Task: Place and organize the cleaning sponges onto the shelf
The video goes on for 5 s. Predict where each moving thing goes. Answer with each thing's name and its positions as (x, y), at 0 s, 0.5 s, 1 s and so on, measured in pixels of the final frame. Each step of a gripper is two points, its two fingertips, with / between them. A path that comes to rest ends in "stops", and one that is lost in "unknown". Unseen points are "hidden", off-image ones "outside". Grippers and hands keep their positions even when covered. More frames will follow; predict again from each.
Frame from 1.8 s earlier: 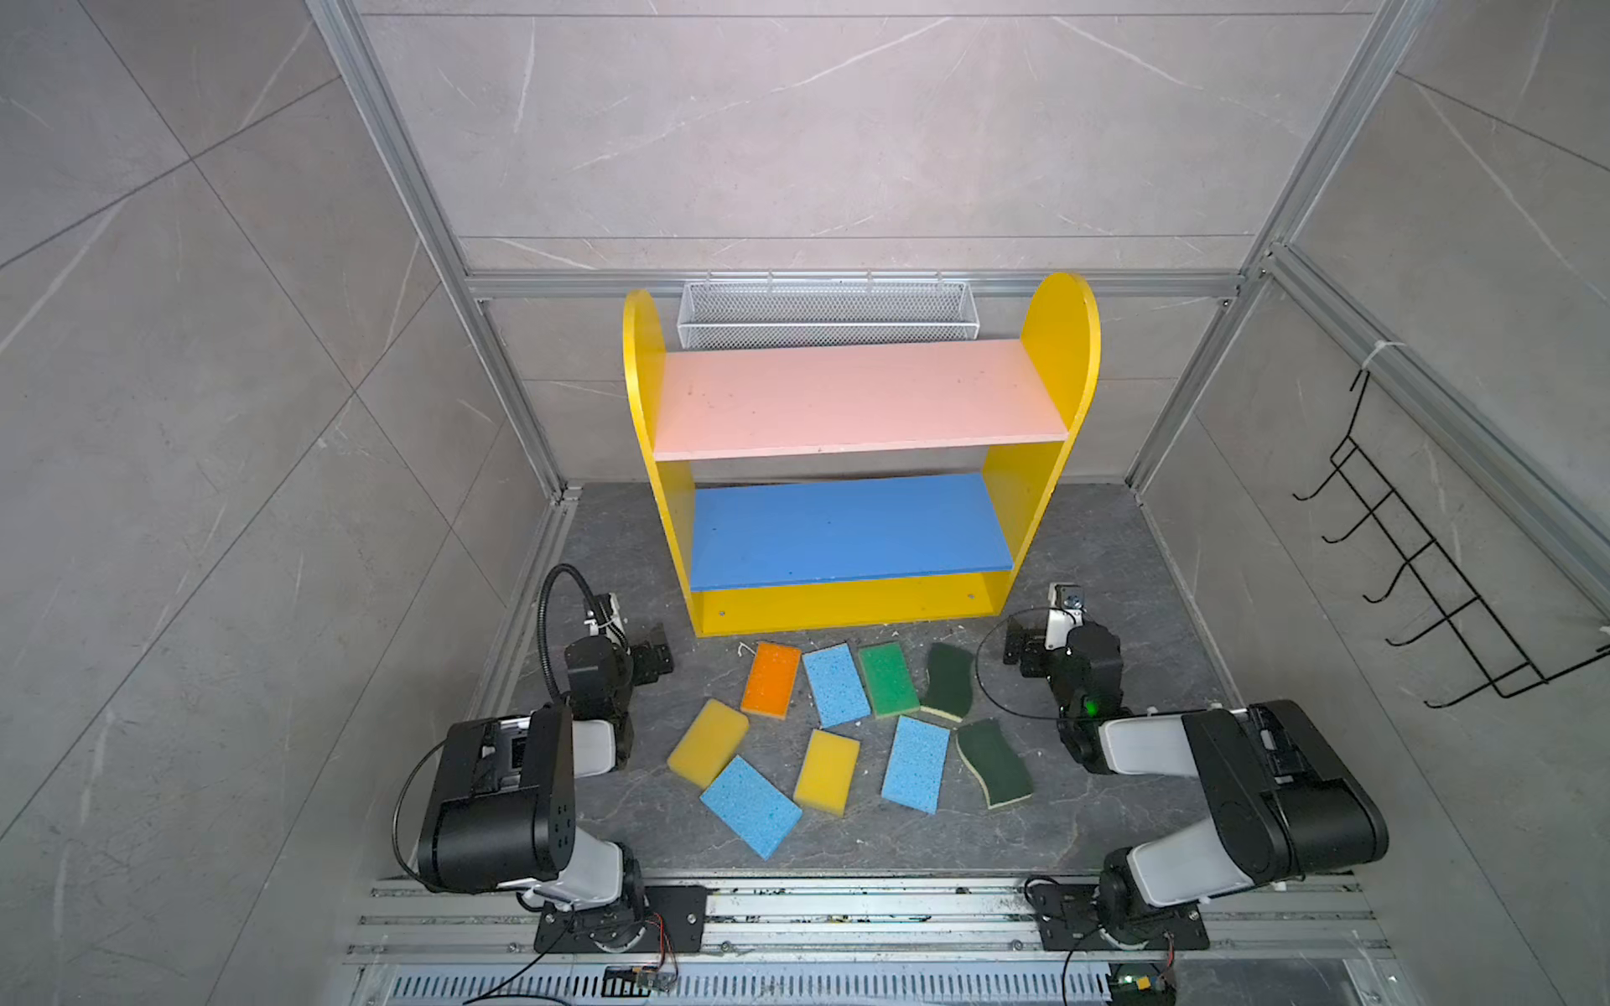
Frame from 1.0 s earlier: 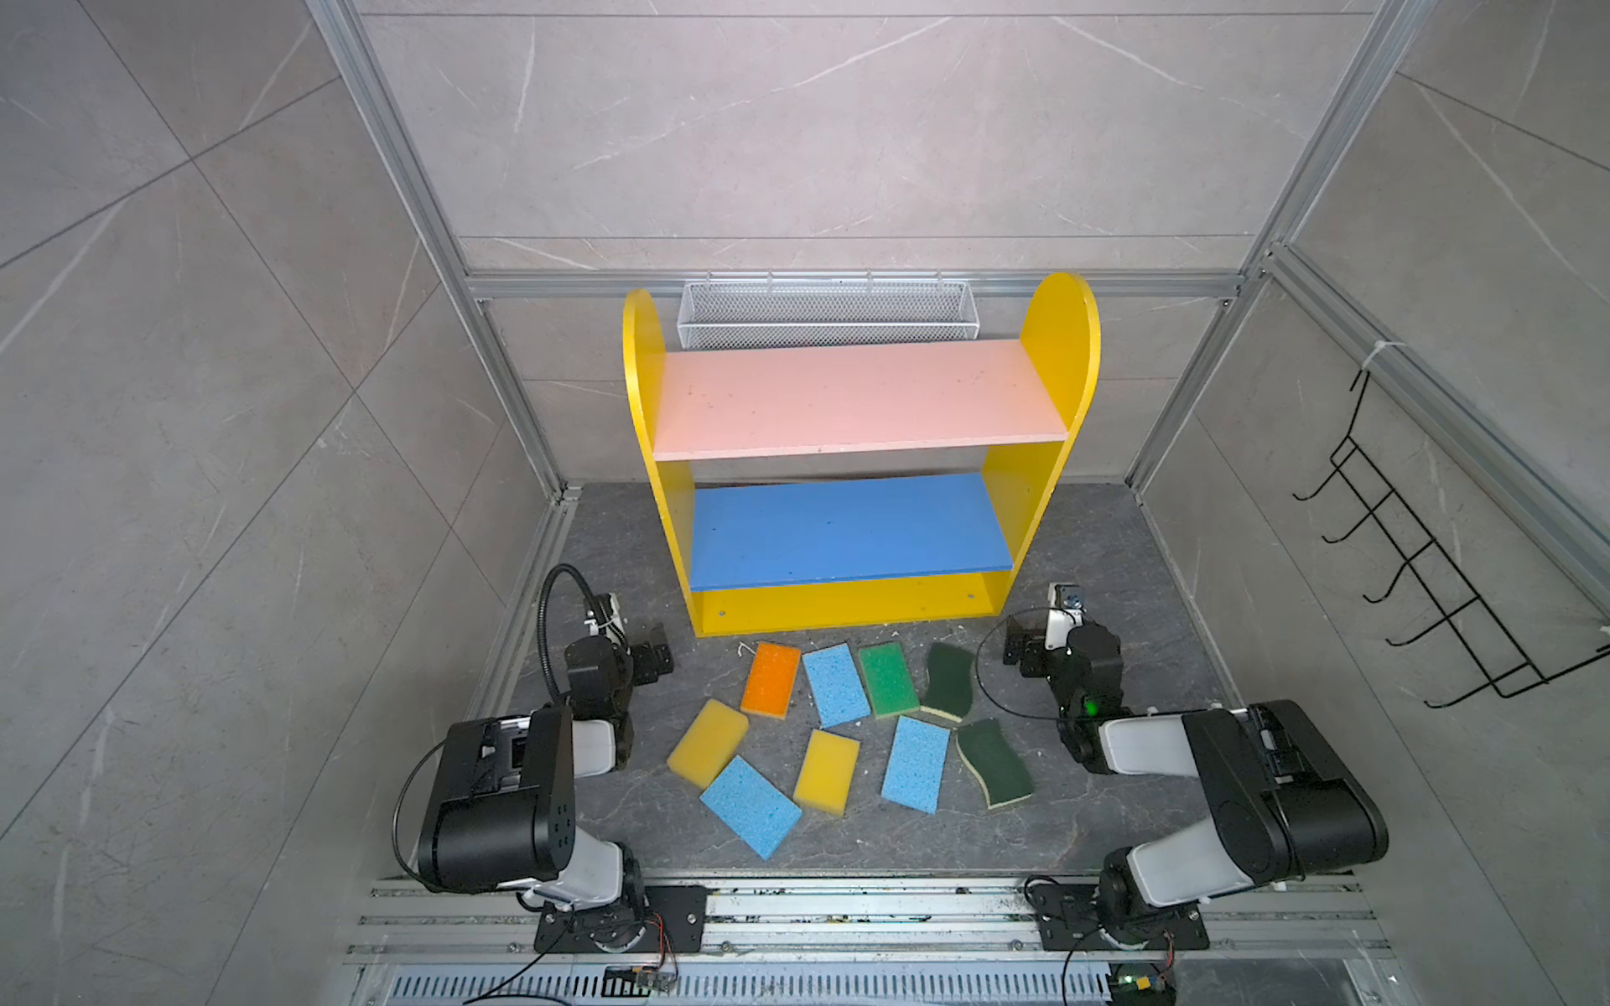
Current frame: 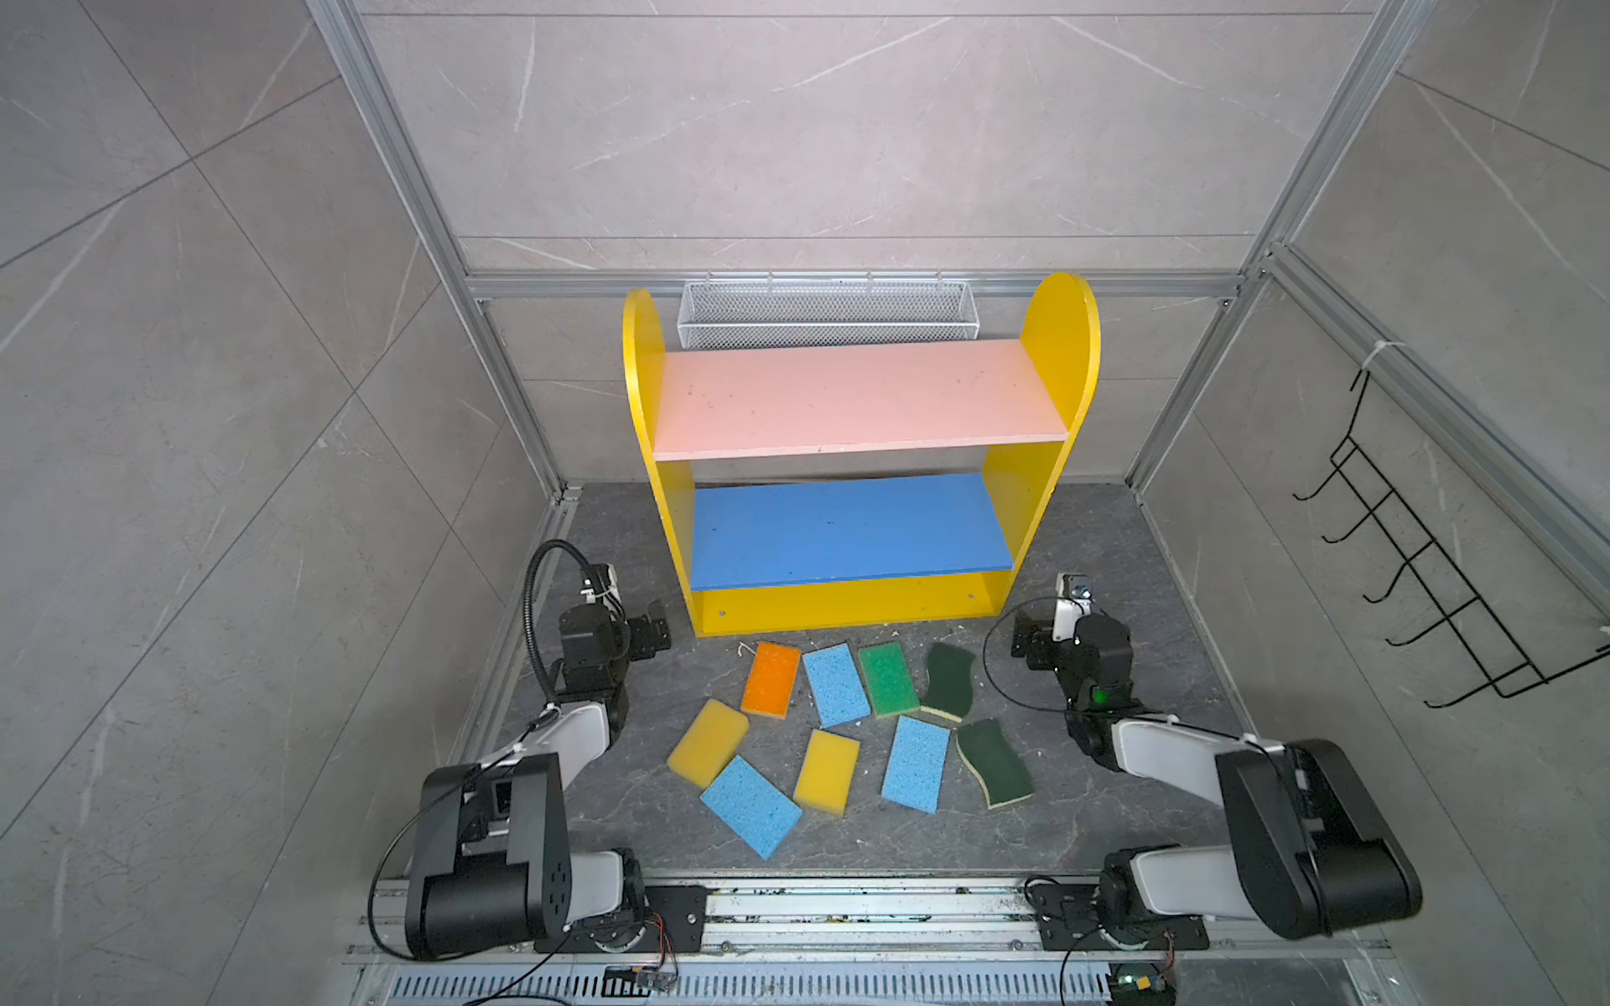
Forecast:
robot's left gripper: (598, 612)/(659, 603) (578, 634)/(640, 610) (601, 670)/(664, 647) (596, 698)/(658, 669) (606, 715)/(671, 685) (614, 714)/(678, 684) (620, 714)/(684, 685) (625, 716)/(688, 687) (626, 715)/(689, 686) (625, 713)/(687, 684) (612, 690)/(677, 663)
robot's right gripper: (1017, 612)/(1076, 611) (990, 588)/(1056, 592) (880, 664)/(951, 652) (832, 723)/(901, 718) (786, 749)/(855, 750) (800, 761)/(869, 769) (795, 771)/(861, 780) (796, 772)/(862, 782) (797, 773)/(855, 783) (810, 774)/(853, 782) (808, 748)/(849, 746)

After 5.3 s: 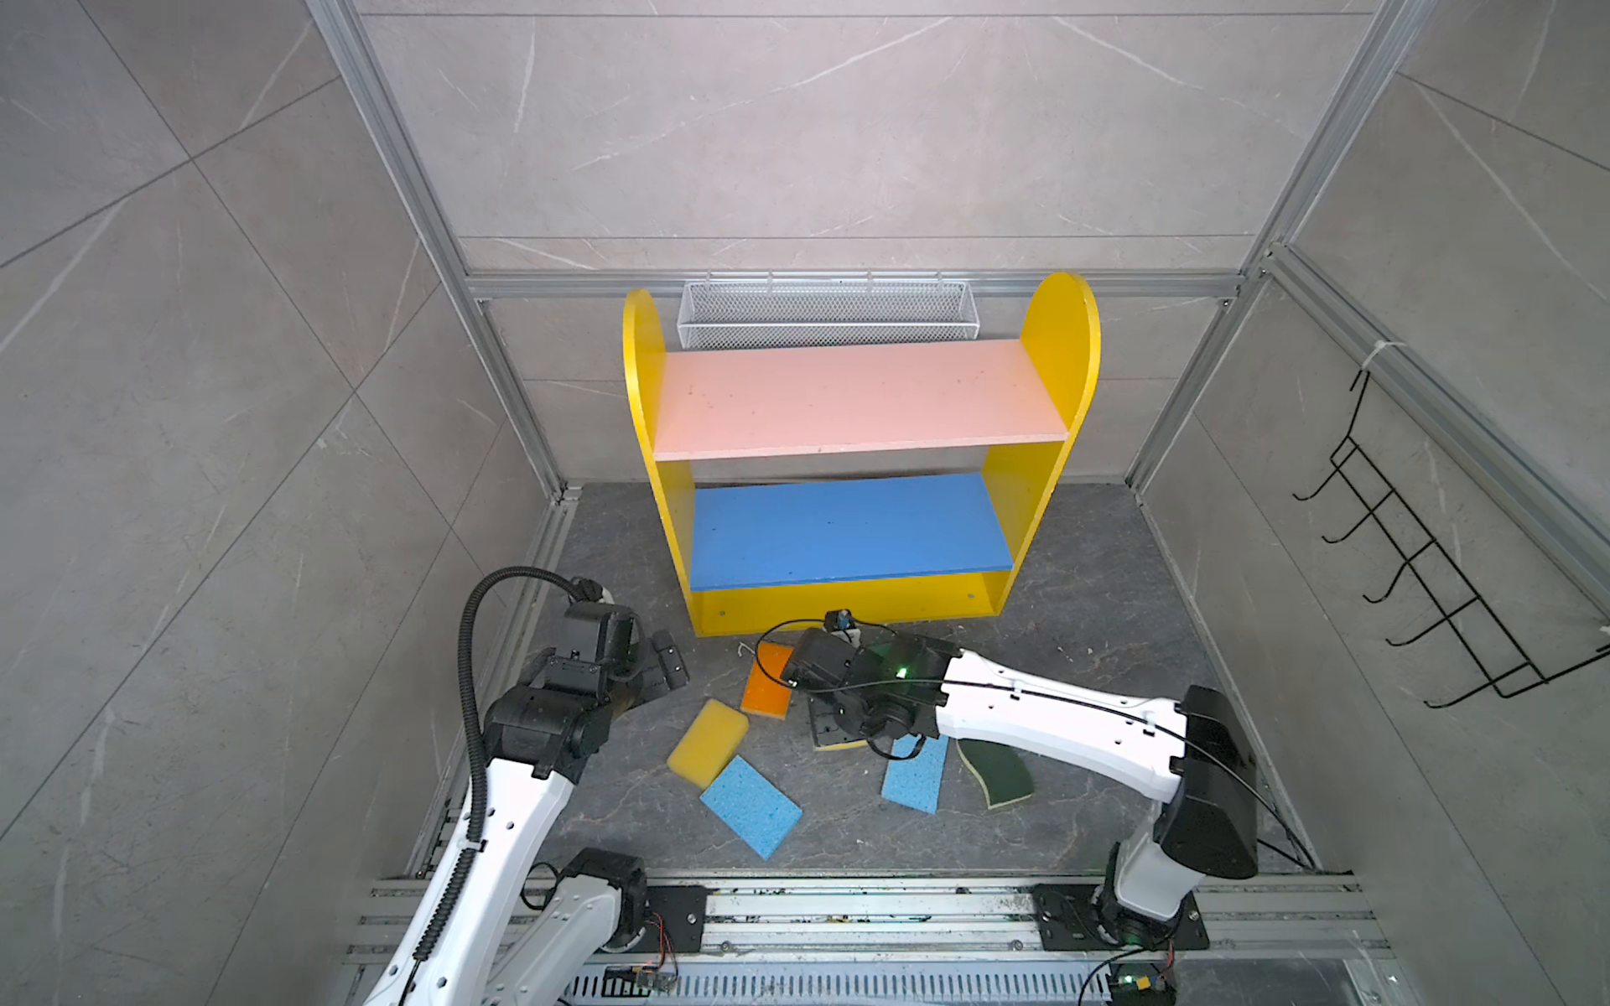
yellow sponge: (838, 712) (878, 620) (919, 529) (959, 441) (1001, 372) (991, 362) (986, 367) stops
robot's left gripper: (608, 677)/(674, 652) (606, 667)/(672, 642) (585, 676)/(655, 650) (578, 674)/(649, 646) (579, 665)/(649, 637) (585, 654)/(655, 627) stops
robot's right gripper: (818, 717)/(857, 709) (852, 621)/(894, 611) (893, 520)/(936, 509) (948, 441)/(995, 431) (978, 379)/(1027, 372) (971, 368)/(1017, 362) (966, 374)/(1013, 366) (959, 374)/(1017, 364) (947, 381)/(1019, 367) (954, 381)/(1026, 367) (955, 388)/(1028, 377)

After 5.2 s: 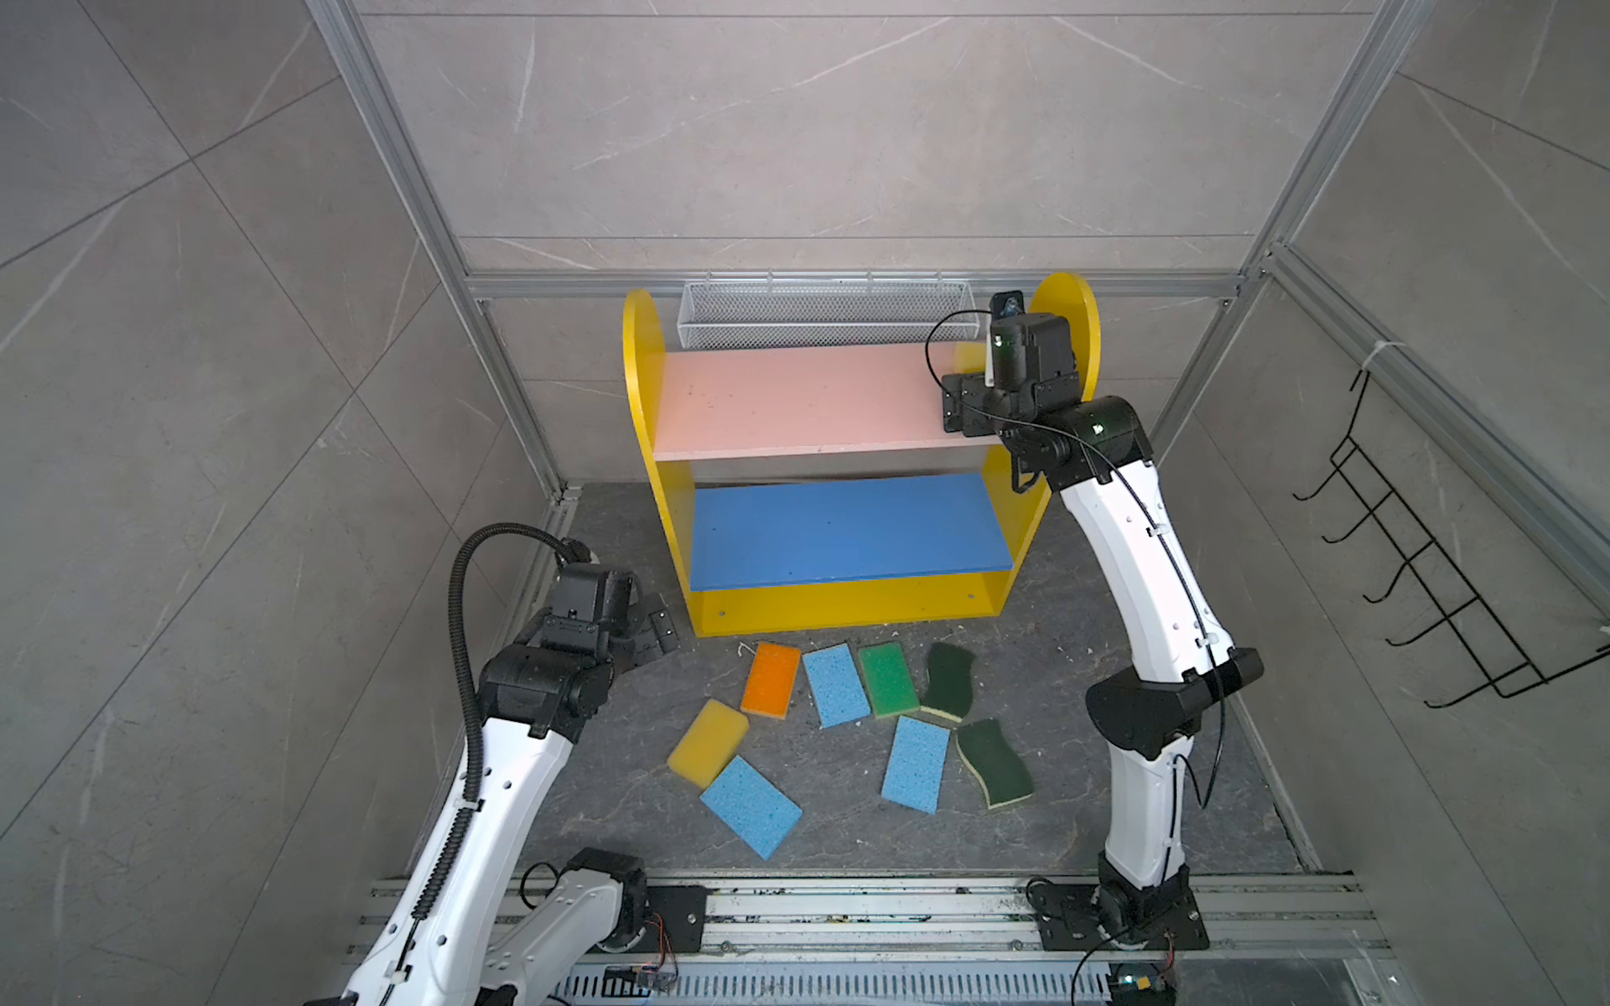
robot's left gripper: (590, 643)/(659, 617) (590, 641)/(659, 615) (586, 644)/(655, 618) (582, 646)/(652, 620) (580, 650)/(651, 623) (580, 650)/(651, 623) (580, 652)/(651, 625) (577, 659)/(649, 632) (585, 663)/(657, 640) (608, 697)/(675, 674) (630, 728)/(693, 704)
robot's right gripper: (957, 389)/(1030, 379) (963, 387)/(1036, 380) (961, 383)/(1017, 378) (960, 389)/(1010, 382) (957, 391)/(1011, 381) (954, 390)/(1016, 380) (954, 399)/(1021, 390) (967, 420)/(1037, 413) (976, 484)/(1046, 477) (988, 604)/(1054, 601) (973, 663)/(1033, 667)

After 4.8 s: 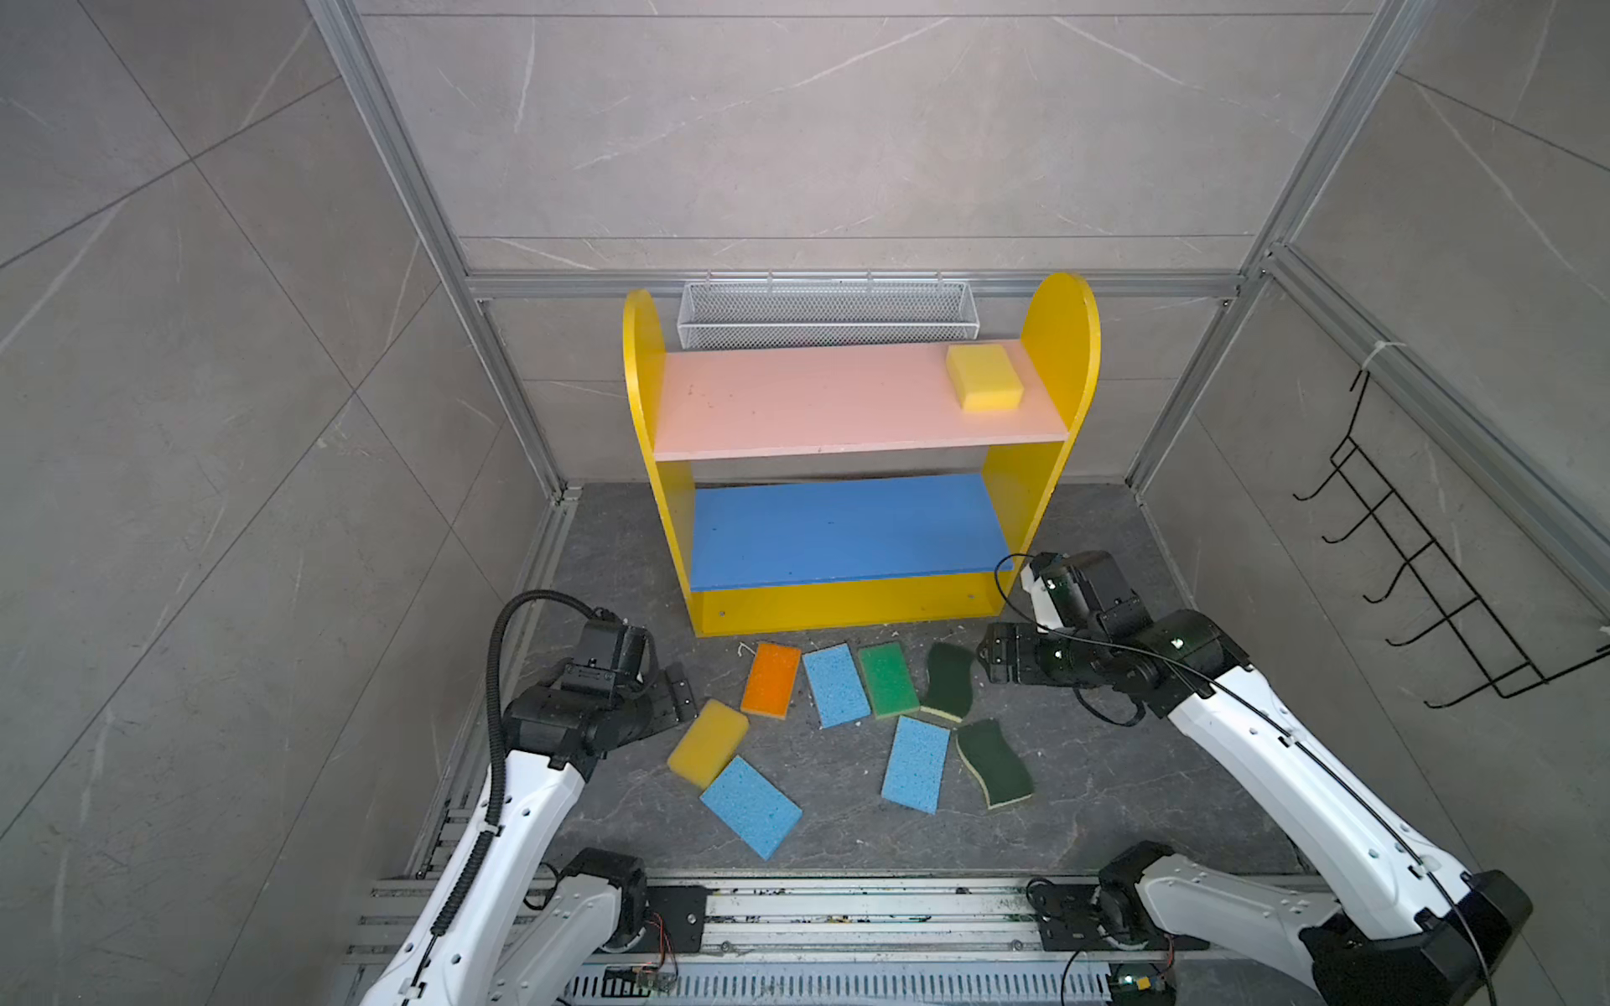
light blue sponge: (916, 765) (916, 765) (916, 765) (916, 765) (916, 765) (916, 765) (916, 765) (919, 764) (919, 749) (916, 712) (885, 600)
robot's left gripper: (624, 718)/(687, 694) (651, 731)/(713, 712) (666, 737)/(728, 719) (685, 737)/(746, 722) (687, 731)/(749, 716) (683, 729)/(746, 713) (681, 730)/(744, 715) (674, 734)/(737, 719) (668, 729)/(732, 713) (661, 719)/(727, 702) (652, 710)/(719, 693)
robot's right gripper: (979, 653)/(1041, 654) (968, 673)/(1027, 680) (944, 720)/(1001, 729) (906, 764)/(966, 773) (885, 776)/(952, 789) (876, 775)/(941, 789) (884, 779)/(948, 792) (889, 780)/(939, 789) (899, 786)/(943, 786) (892, 746)/(940, 738) (867, 639)/(918, 624)

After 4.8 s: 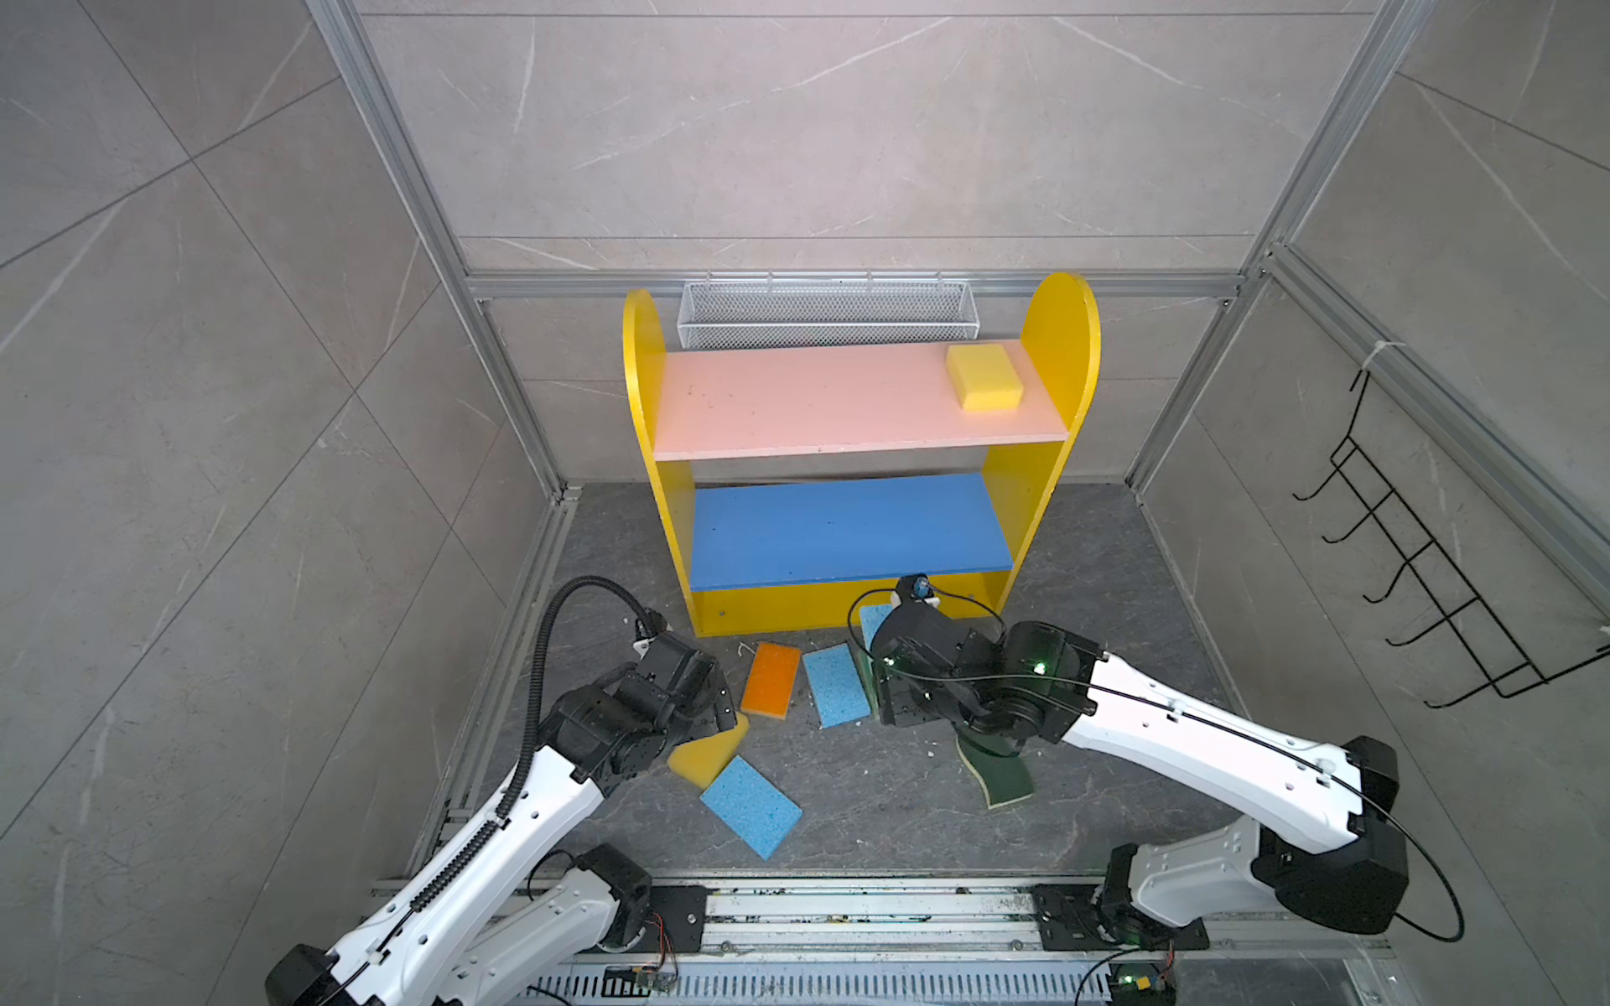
light blue sponge: (893, 651) (873, 523) (896, 389) (874, 366) (851, 356) (849, 357) (850, 377) stops
robot's left gripper: (656, 714)/(722, 697) (652, 696)/(719, 679) (653, 668)/(722, 653) (655, 655)/(725, 642) (655, 652)/(725, 640) (655, 651)/(726, 640) (654, 651)/(724, 640) (652, 651)/(723, 640) (650, 650)/(722, 639) (635, 652)/(708, 640) (612, 668)/(689, 655)
robot's right gripper: (877, 684)/(926, 672) (855, 571)/(911, 554) (869, 432)/(926, 425) (835, 410)/(890, 399) (830, 393)/(886, 382) (824, 398)/(881, 387) (822, 399)/(881, 388) (819, 402)/(887, 390) (818, 399)/(893, 384) (845, 381)/(927, 365) (886, 386)/(972, 369)

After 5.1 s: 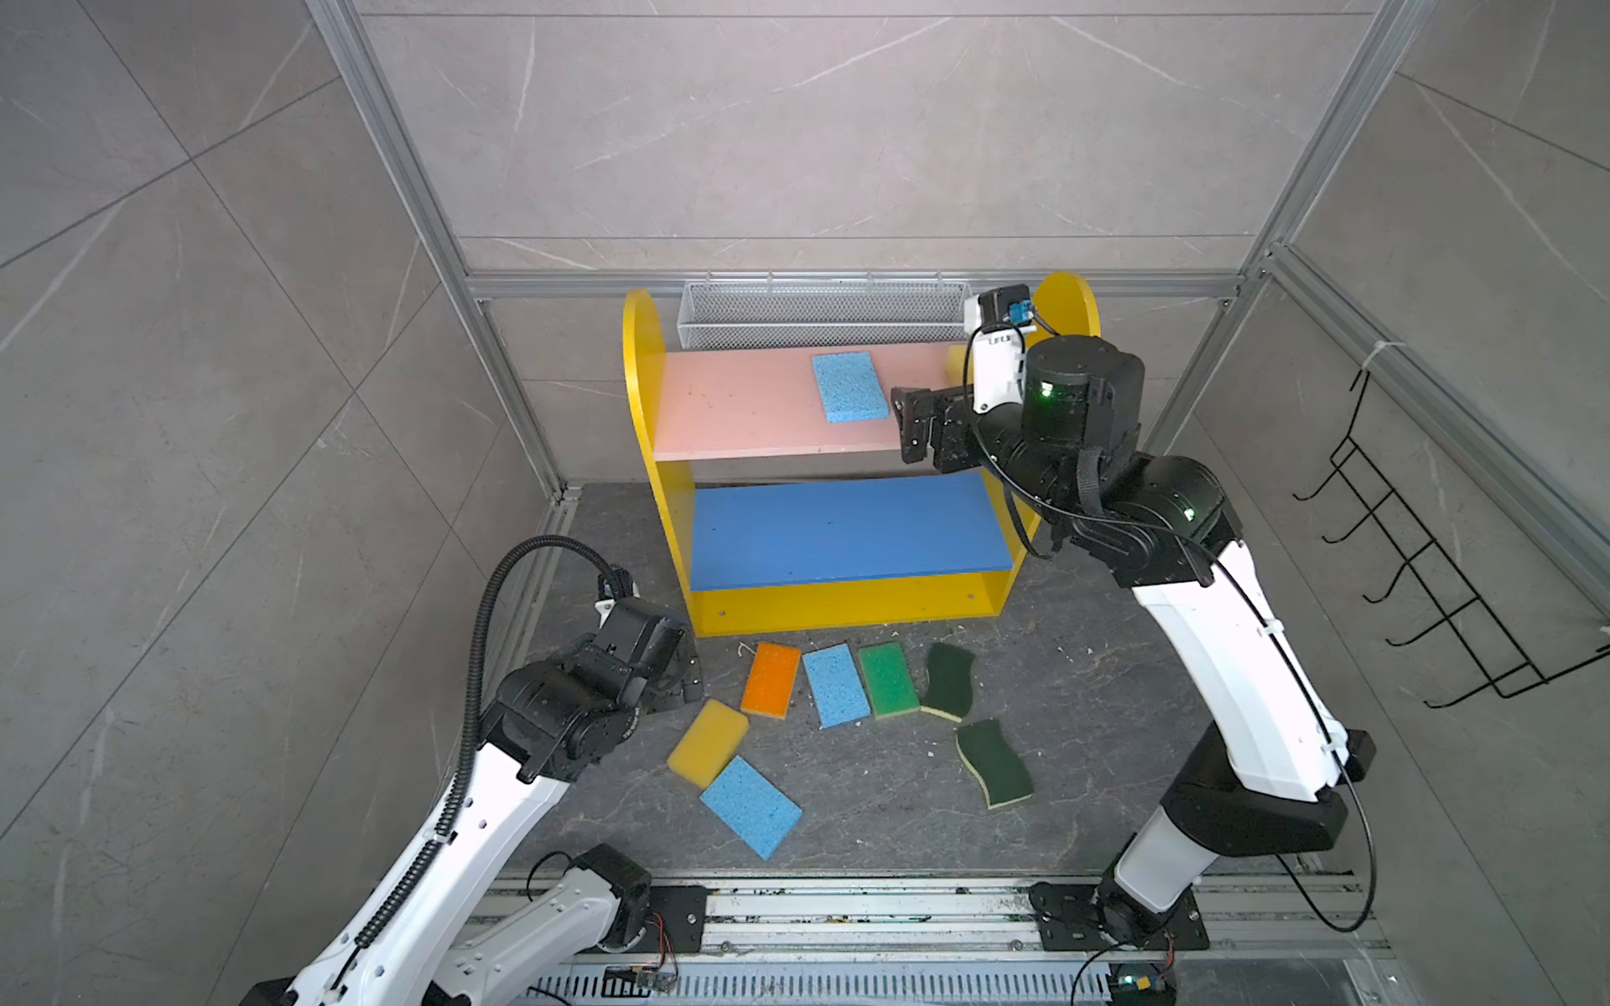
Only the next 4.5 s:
yellow sponge: (707, 742) (707, 742) (707, 742) (707, 742) (707, 742) (707, 742) (709, 744) (708, 730) (687, 722) (667, 722)
robot's left gripper: (607, 673)/(684, 660) (614, 705)/(692, 694) (646, 741)/(717, 727) (681, 727)/(747, 731) (683, 729)/(748, 735) (683, 729)/(743, 735) (689, 733)/(743, 738) (700, 712)/(739, 709) (672, 723)/(711, 710) (643, 725)/(691, 694)
robot's right gripper: (894, 394)/(980, 376) (931, 489)/(1011, 468) (935, 590)/(1007, 572) (940, 653)/(1009, 636) (936, 672)/(1002, 655) (939, 678)/(1005, 661) (941, 679)/(1007, 663) stops

